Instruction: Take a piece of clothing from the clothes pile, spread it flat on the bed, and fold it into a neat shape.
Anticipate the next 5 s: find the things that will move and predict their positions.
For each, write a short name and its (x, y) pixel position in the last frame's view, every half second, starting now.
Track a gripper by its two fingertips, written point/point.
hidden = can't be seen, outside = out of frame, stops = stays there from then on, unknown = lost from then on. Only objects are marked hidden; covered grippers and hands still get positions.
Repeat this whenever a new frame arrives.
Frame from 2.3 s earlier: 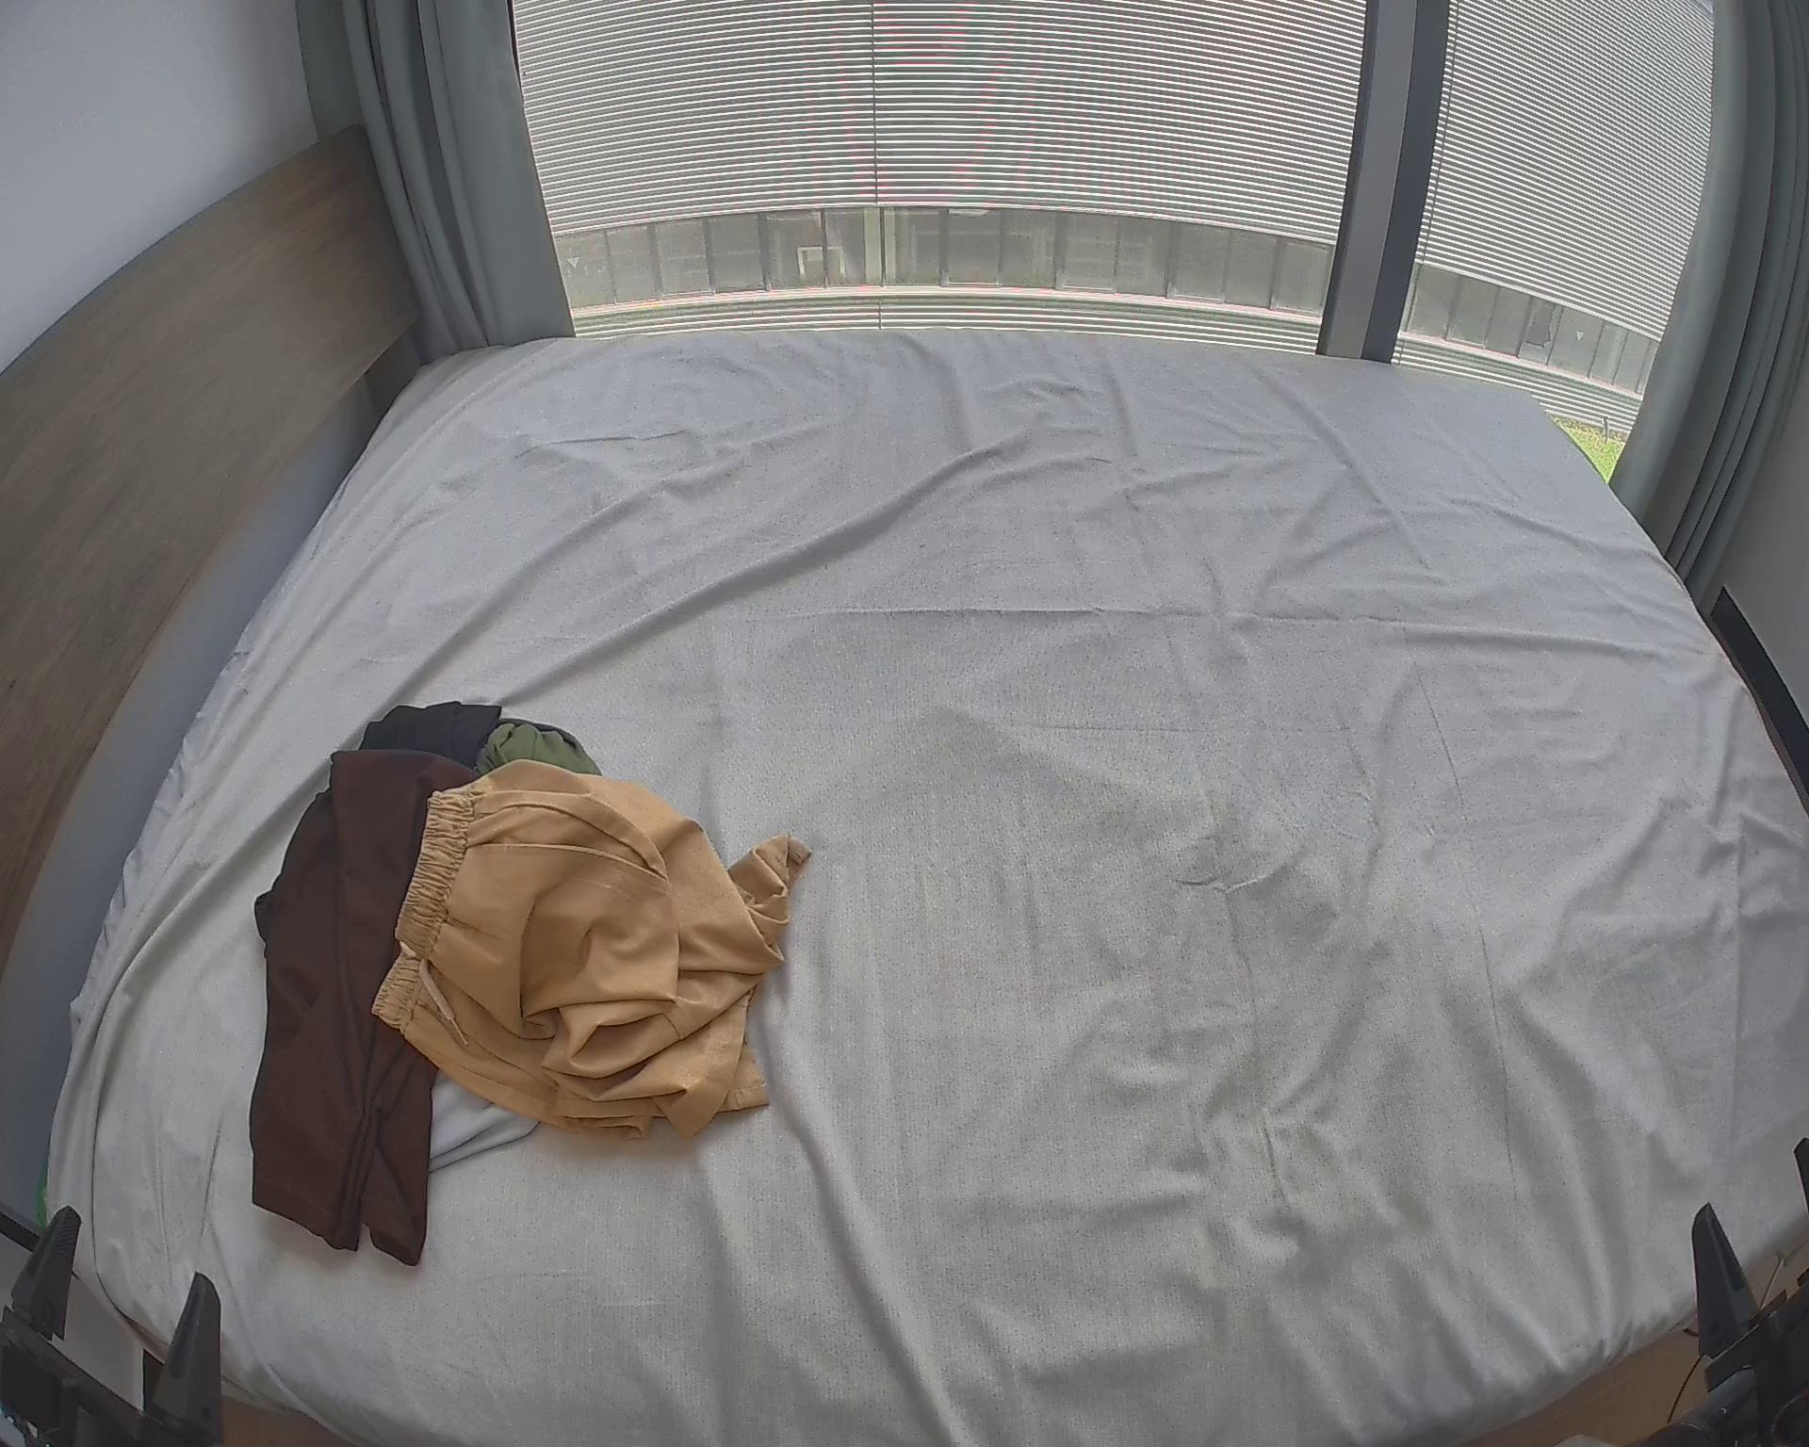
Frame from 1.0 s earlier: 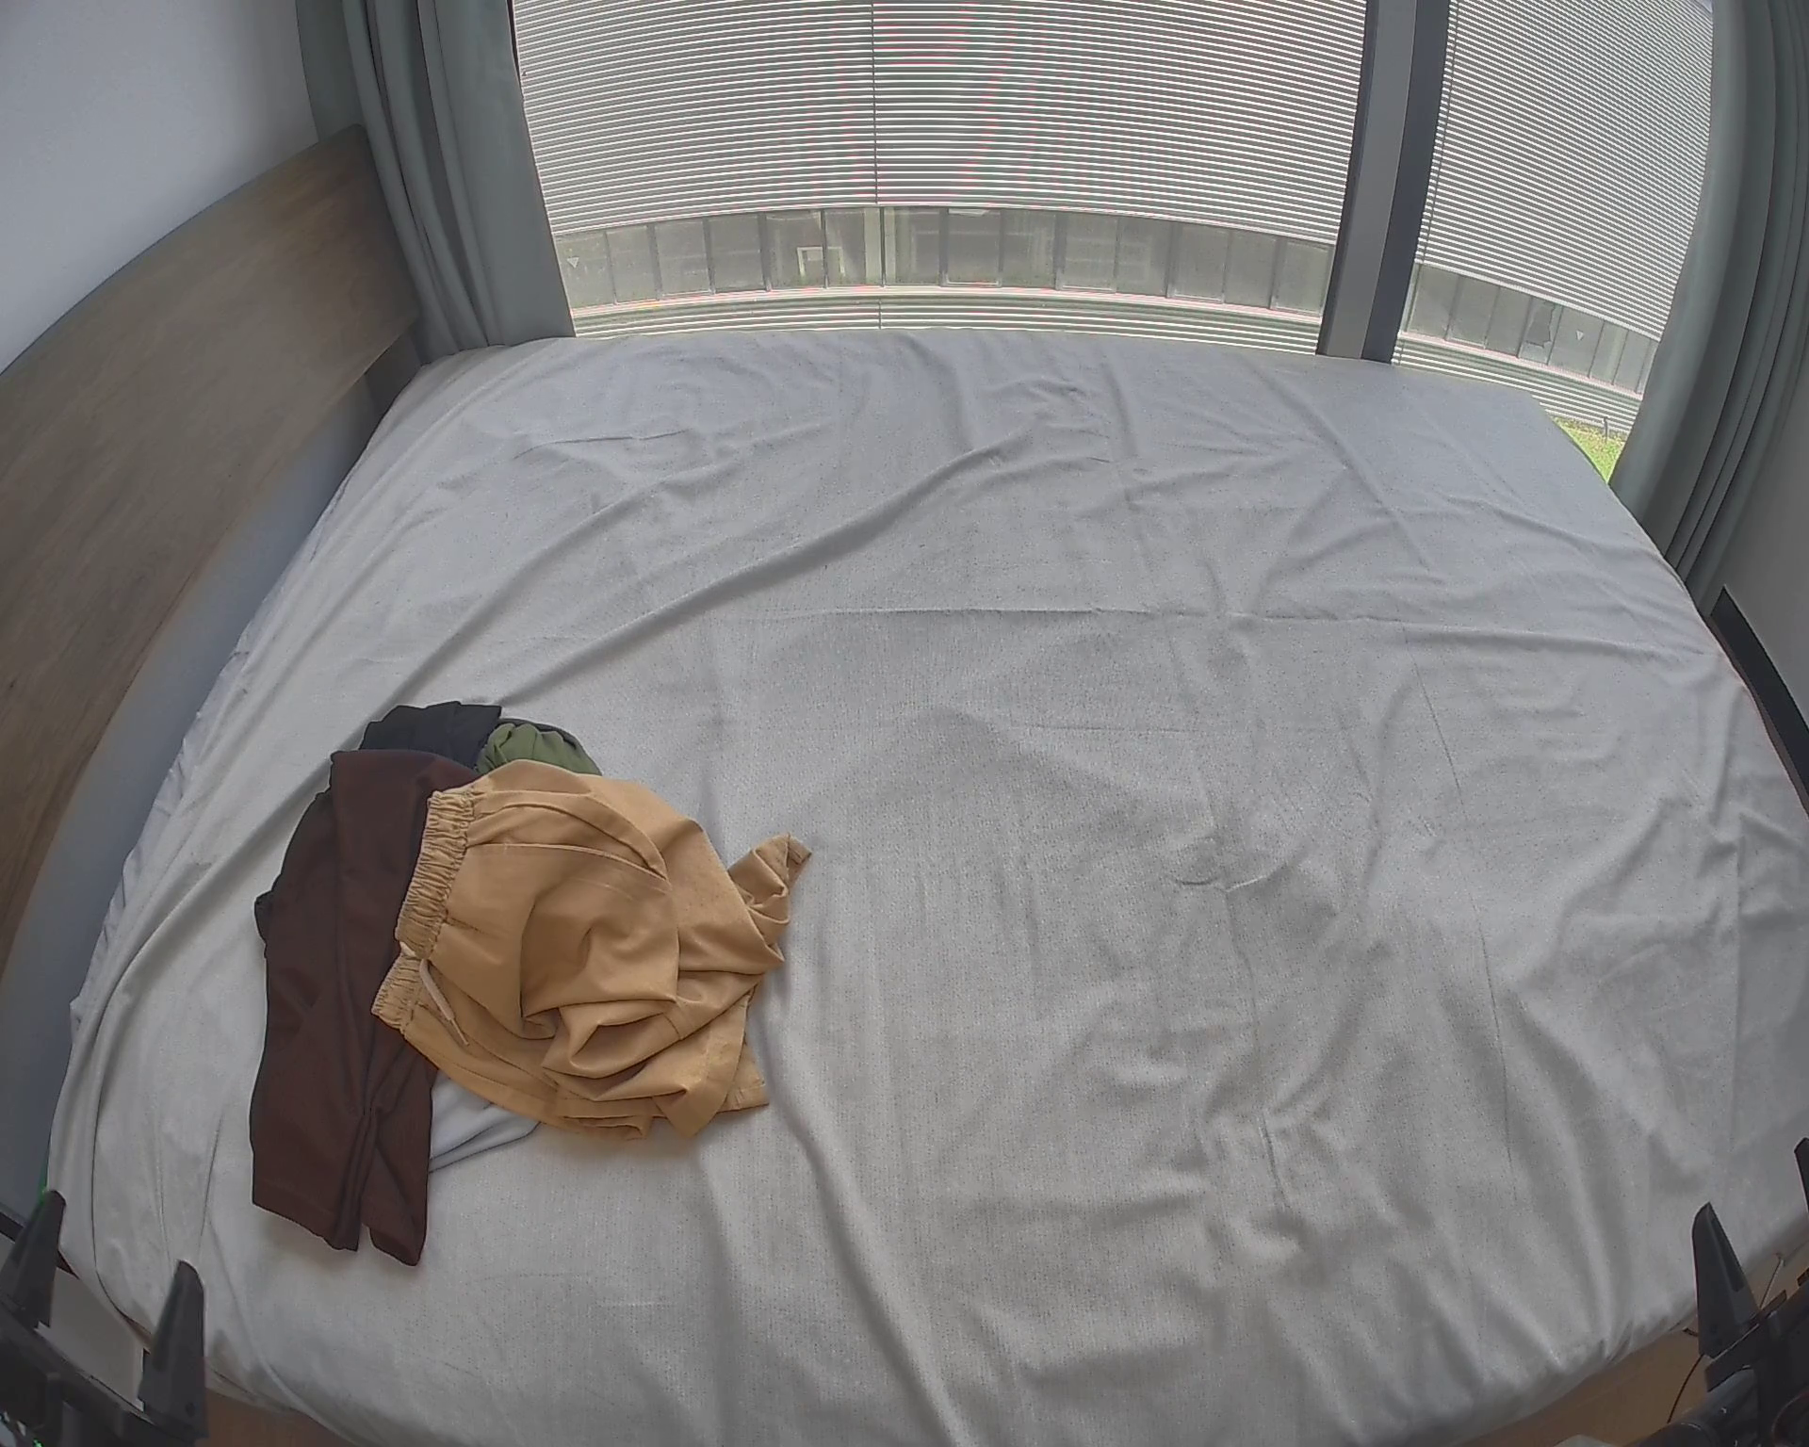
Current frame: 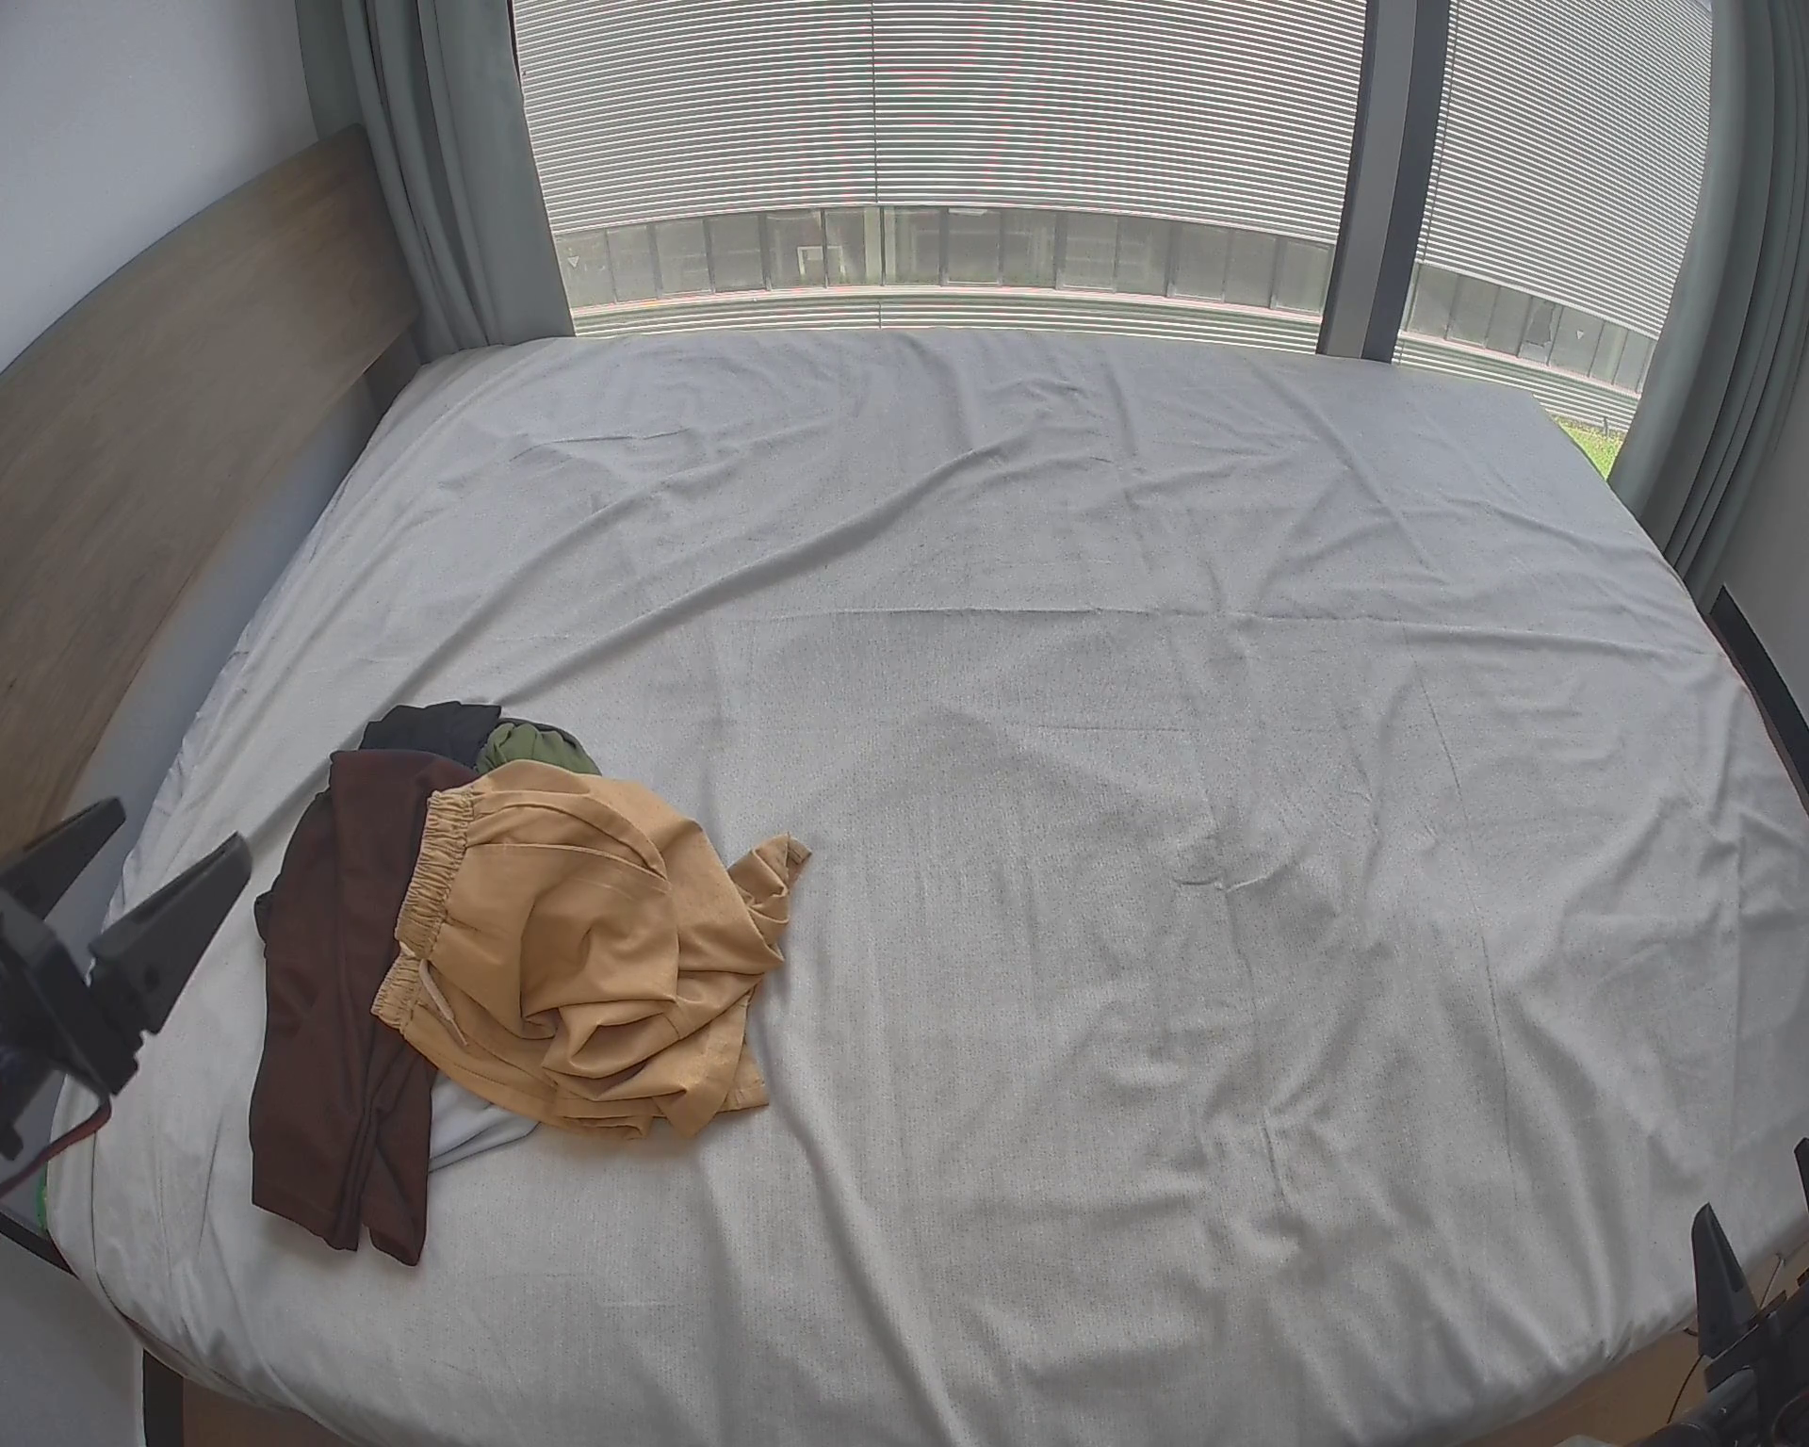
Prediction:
robot's left gripper: (115, 805)/(231, 848) (272, 786)/(393, 781) (309, 812)/(421, 795) (349, 839)/(450, 812) (352, 837)/(444, 804) (377, 835)/(467, 801) (410, 846)/(495, 806) (449, 854)/(525, 814) (497, 827)/(573, 793) (517, 843)/(592, 809) (551, 833)/(556, 831)

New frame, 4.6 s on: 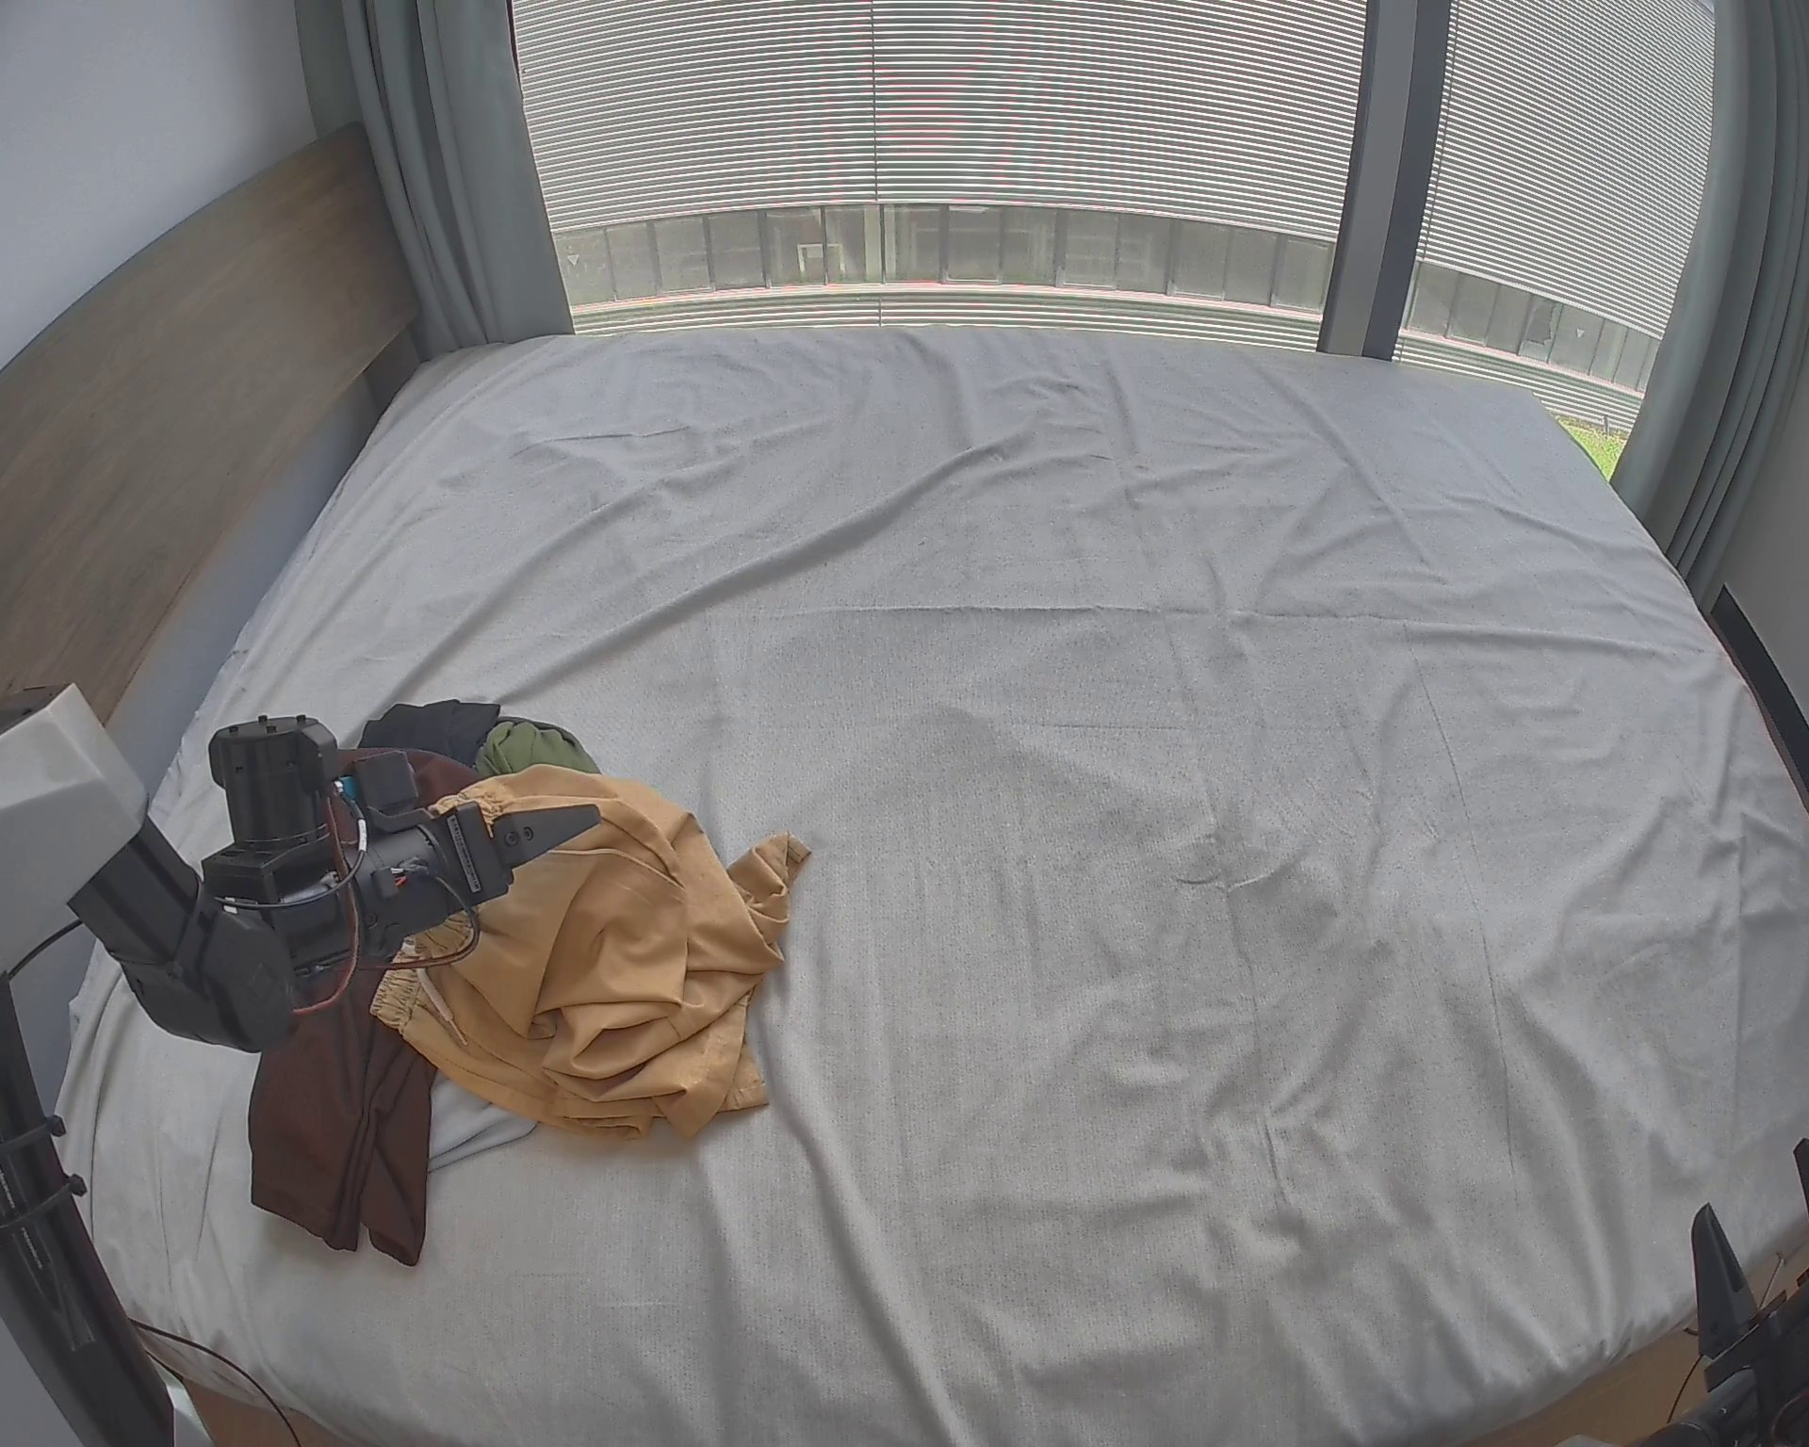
tan drawstring shorts: (585, 950) (588, 950) (592, 937) (599, 929) (645, 929) (712, 917) (794, 896) (859, 842) (975, 763) (943, 818) (905, 873)
robot's left gripper: (518, 845)/(590, 812) (552, 833)/(557, 830) (549, 757)/(554, 754) (573, 728)/(577, 725) (649, 757)/(653, 755) (749, 670)/(753, 667) (849, 577)/(854, 572) (955, 503)/(959, 497) (1050, 340)/(1054, 330) (996, 335)/(998, 324) (878, 456)/(880, 449)

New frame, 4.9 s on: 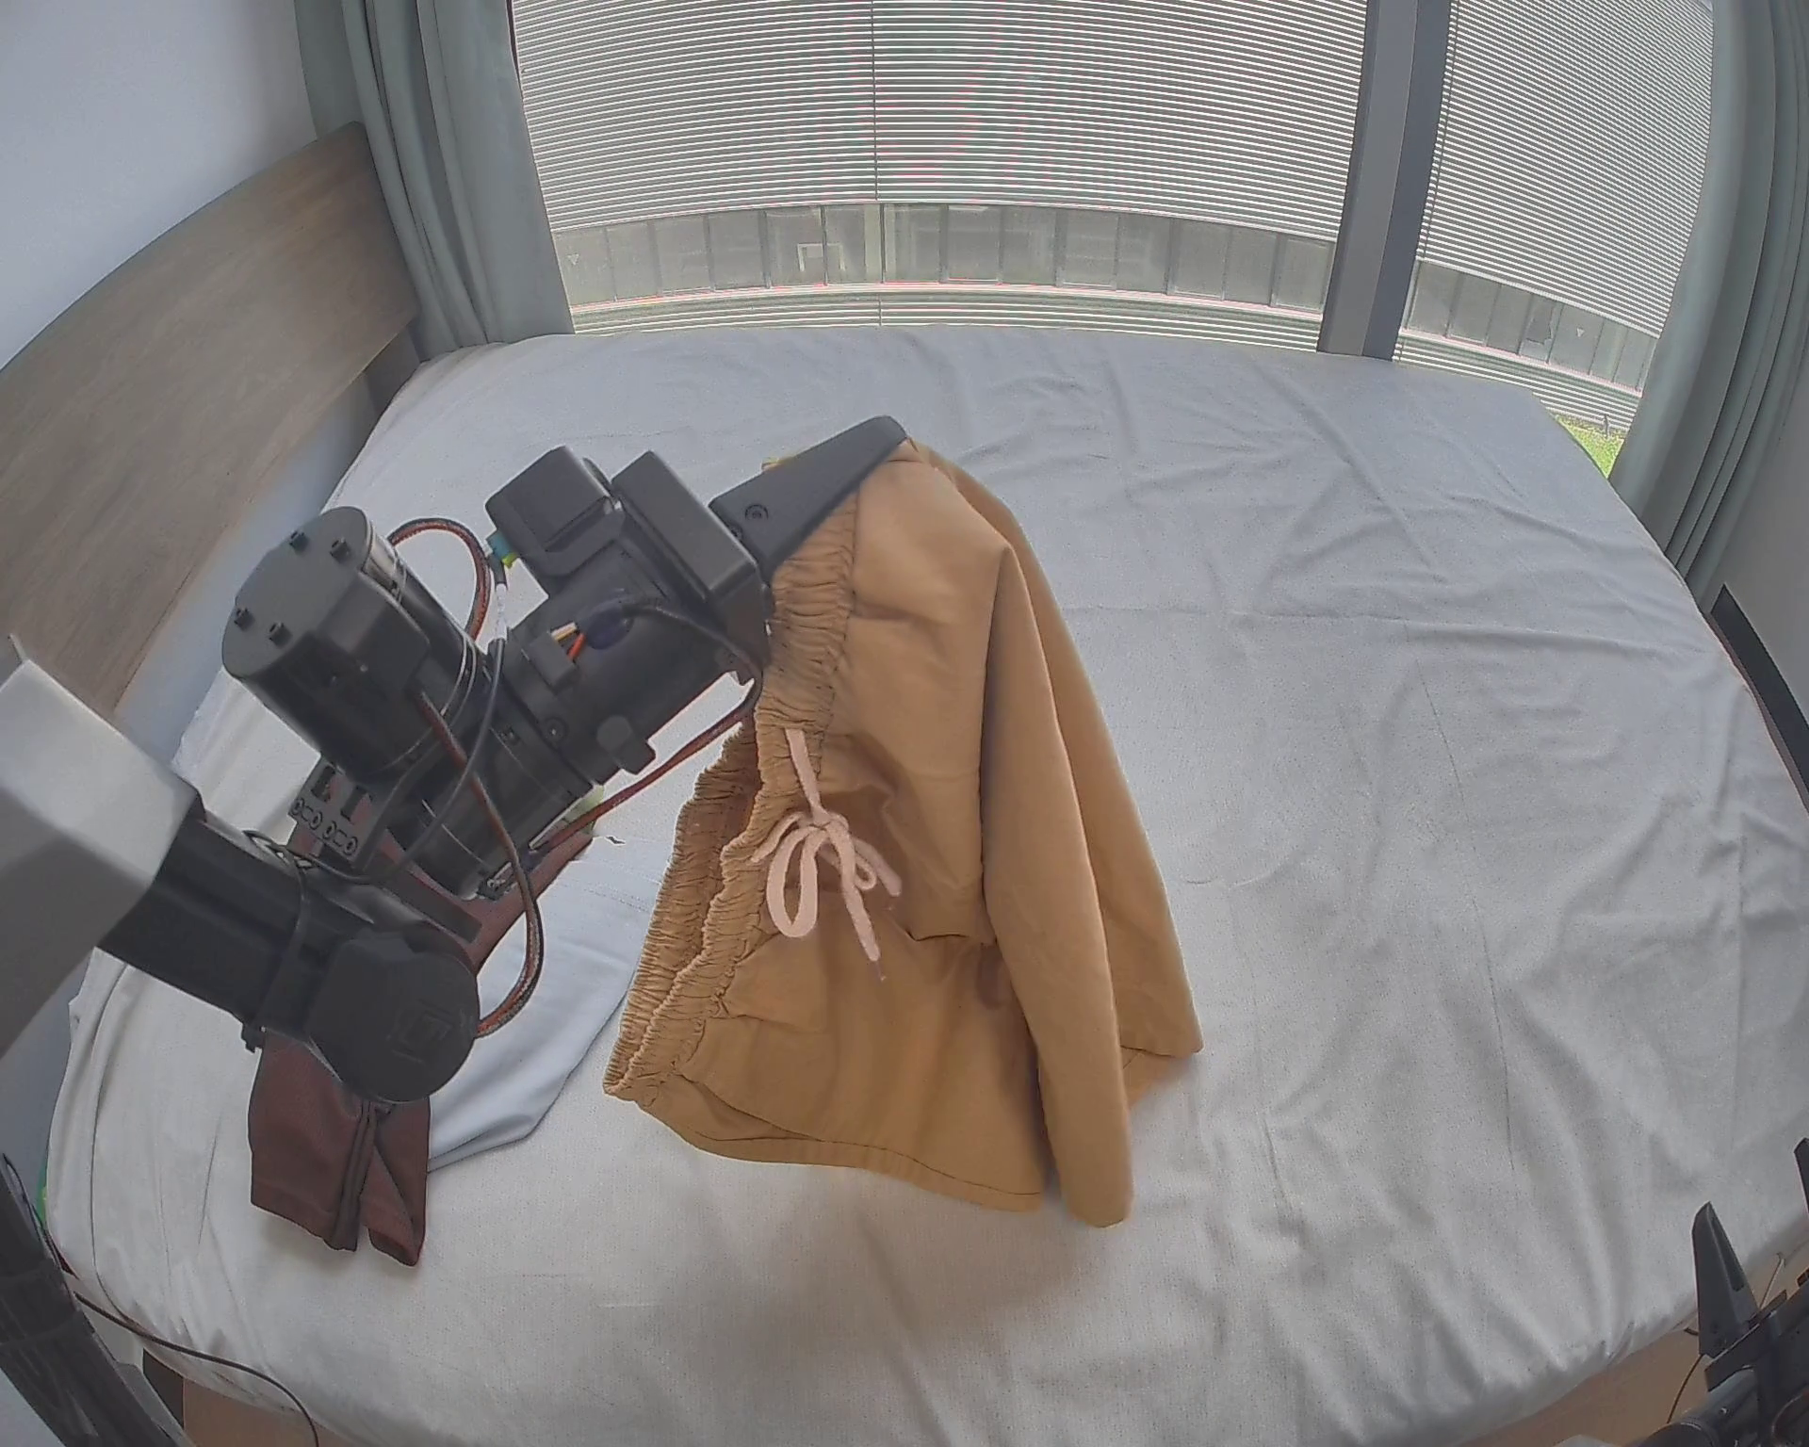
tan drawstring shorts: (907, 868) (893, 896) (873, 872) (856, 853) (856, 856) stops
robot's left gripper: (887, 435)/(889, 427) (865, 518)/(869, 514) (805, 451)/(809, 446) (797, 416)/(800, 410) (798, 426)/(802, 421) (789, 437)/(792, 432) (790, 447)/(793, 442) (791, 454)/(795, 449) (785, 455)/(789, 450) (782, 466)/(786, 462) (785, 470)/(789, 466)
robot's right gripper: (1713, 1199)/(1805, 1138) (1713, 1199)/(1805, 1138) (1720, 1192)/outside (1783, 1107)/outside (1710, 961)/(1746, 908) (1454, 840)/(1529, 816) (1270, 939)/(1368, 911) (1133, 1032)/(1241, 992) (1054, 1079)/(1165, 1034) (1000, 1151)/(1109, 1099) (951, 1190)/(1058, 1130)

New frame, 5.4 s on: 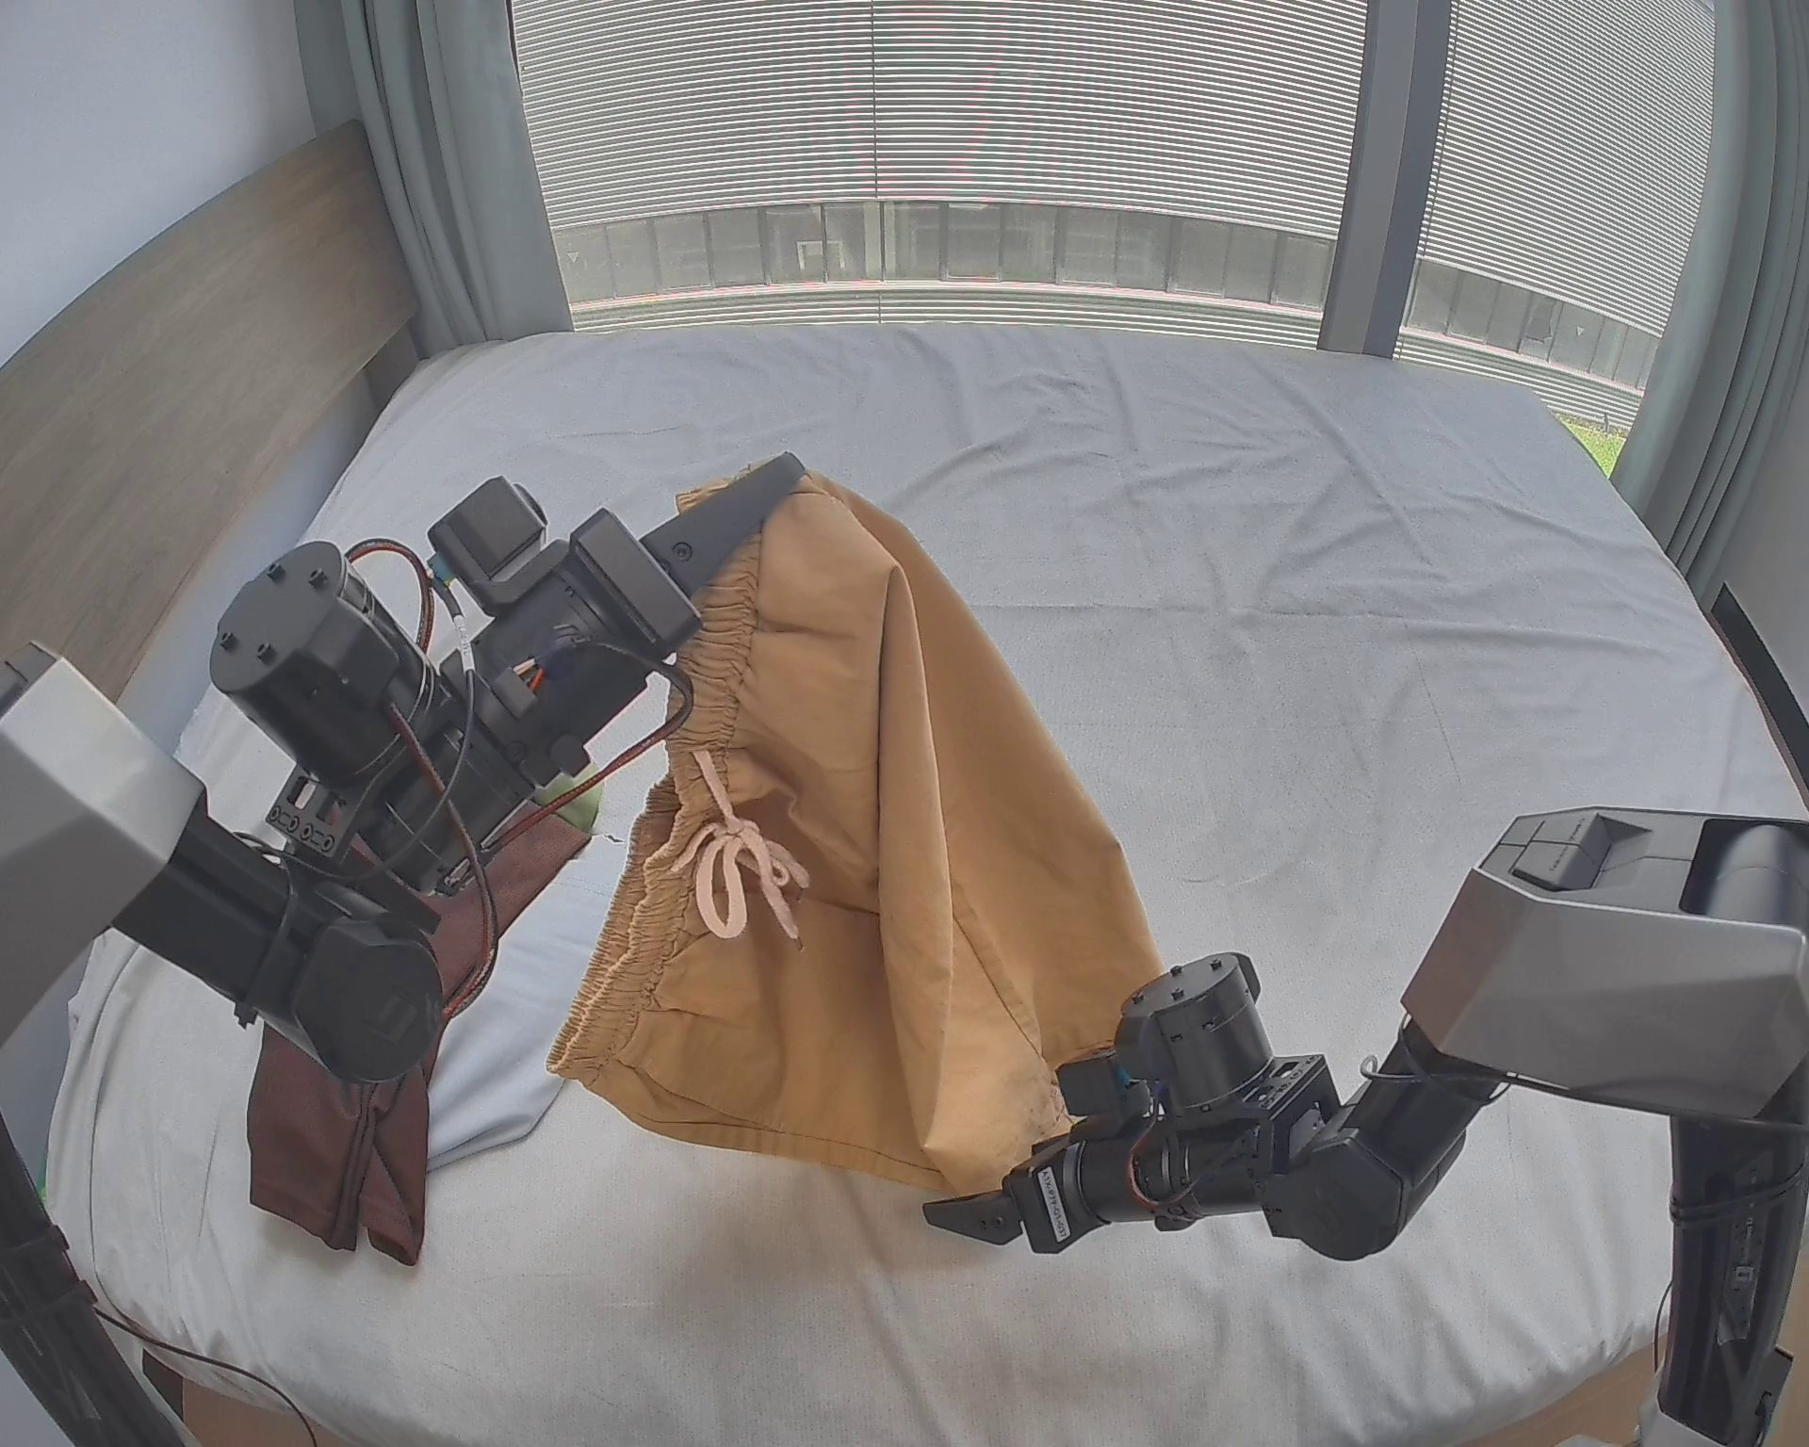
tan drawstring shorts: (848, 868) (855, 865) (879, 871) (907, 879) (903, 898) stops
robot's left gripper: (784, 467)/(788, 463) (783, 463)/(786, 458) (776, 479)/(780, 475) (771, 535)/(775, 531) (760, 565)/(764, 562) stops
robot's right gripper: (929, 1199)/(1036, 1141) (999, 1136)/(1019, 1127) (1119, 992)/(1124, 990) (1175, 948)/(1180, 947) (1181, 949)/(1186, 948) (1208, 887)/(1213, 886) (1170, 899)/(1274, 884) (1164, 1008)/(1271, 981) (1118, 1080)/(1224, 1050) (1067, 1030)/(1171, 1027) (1120, 1008)/(1139, 1008)

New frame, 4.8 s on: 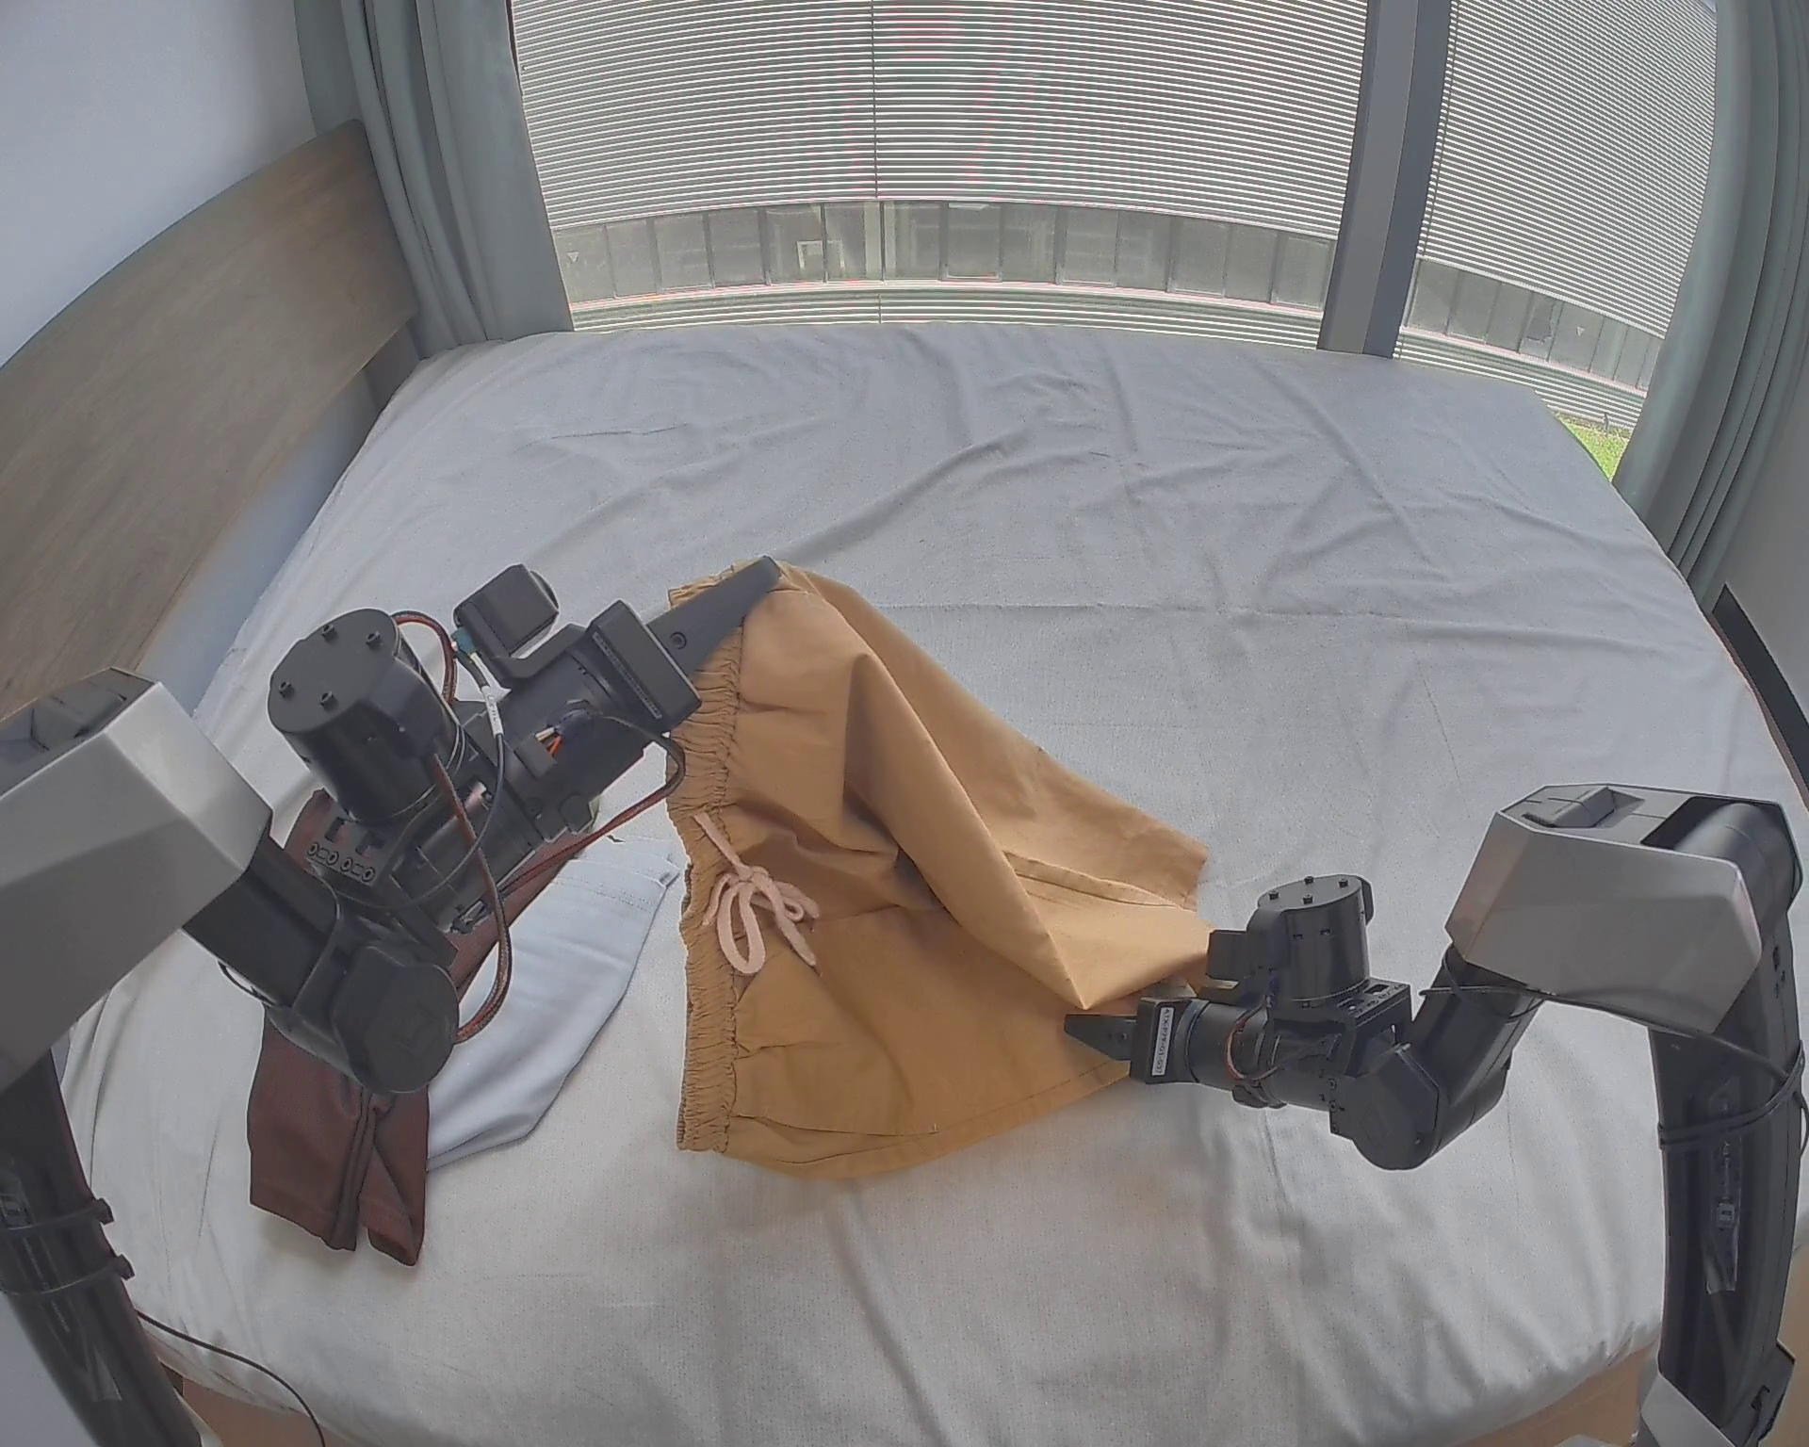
tan drawstring shorts: (904, 904) (921, 895) (938, 886) (919, 891) (890, 898) (878, 901) (876, 901) (883, 899) (900, 893) (946, 889) (959, 902)
robot's left gripper: (762, 571)/(766, 567) (757, 565)/(761, 562) (757, 566)/(761, 562) (745, 592)/(749, 588) (681, 579)/(684, 575) (669, 573)/(673, 569) (670, 567)/(673, 564) (673, 566)/(677, 562) (676, 565)/(680, 561) (700, 571)/(703, 568) (747, 618)/(751, 614)
robot's right gripper: (1071, 1013)/(1161, 1012) (1160, 991)/(1165, 991) (1222, 925)/(1227, 925) (1205, 959)/(1211, 958) (1122, 1021)/(1127, 1020) (1096, 1061)/(1193, 1030) (1134, 1091)/(1234, 1045) (1163, 1053)/(1174, 1048) (1226, 1007)/(1231, 1005) (1323, 918)/(1328, 917) (1351, 929)/(1356, 926)

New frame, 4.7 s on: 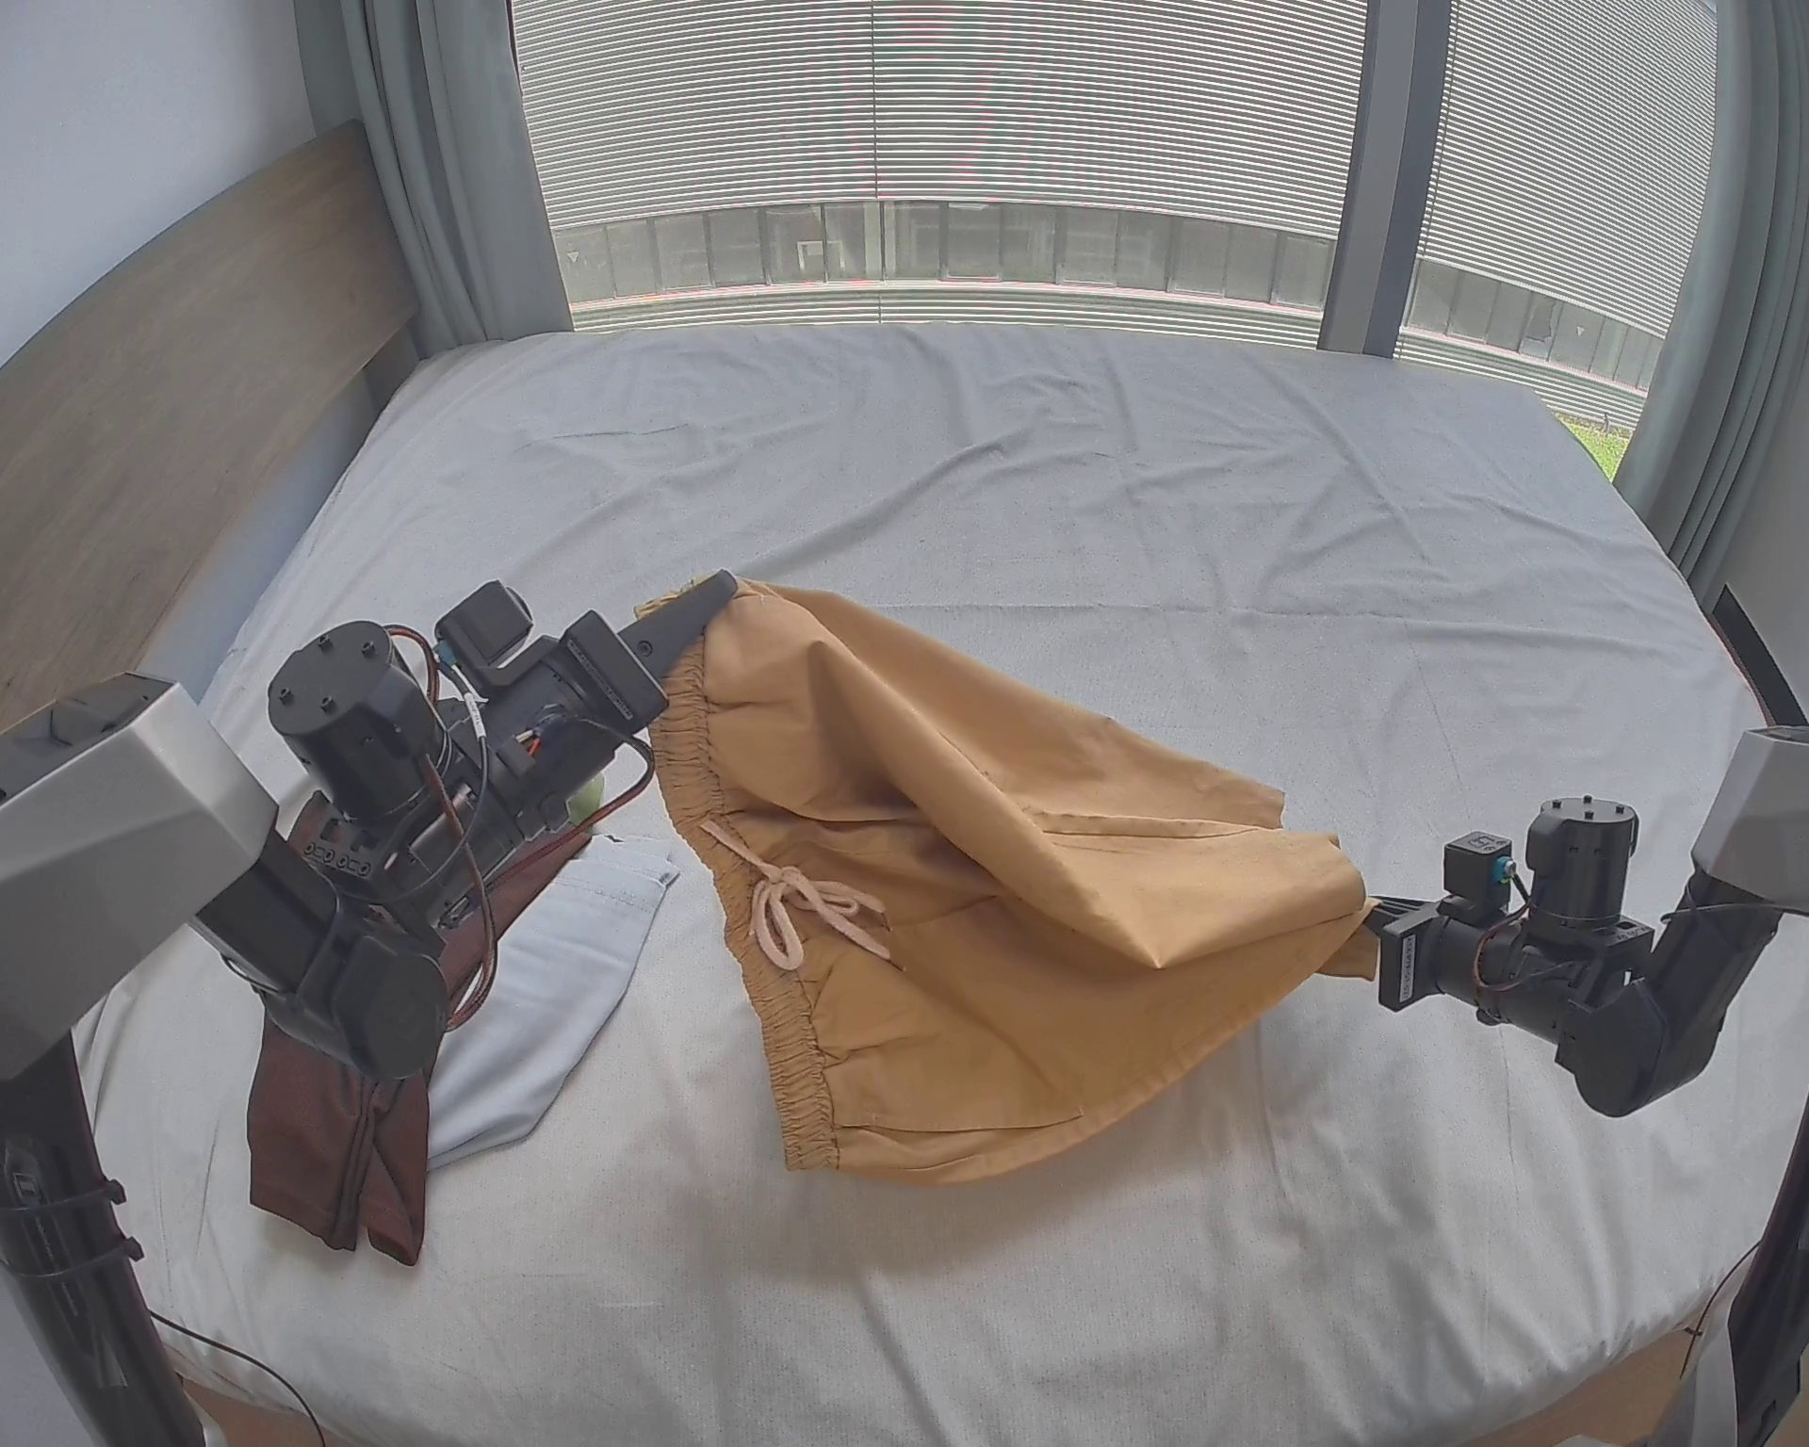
tan drawstring shorts: (972, 887) (950, 912) (937, 922) (930, 924) stops
robot's left gripper: (720, 584)/(724, 580) (749, 631)/(753, 627) (695, 609)/(699, 605) (693, 608)/(696, 604) (698, 612)/(702, 609) (707, 633)/(712, 630) (708, 640)/(712, 638) stops
robot's right gripper: (1364, 899)/(1368, 897) (1314, 991)/(1319, 989) (1276, 1094)/(1281, 1092) (1232, 1102)/(1324, 1039) (1222, 1012)/(1303, 978) (1173, 892)/(1246, 895) (1170, 957)/(1246, 968) (1143, 1005)/(1224, 1014) (1113, 985)/(1198, 990) (1097, 945)/(1180, 955) (1082, 930)/(1163, 943)

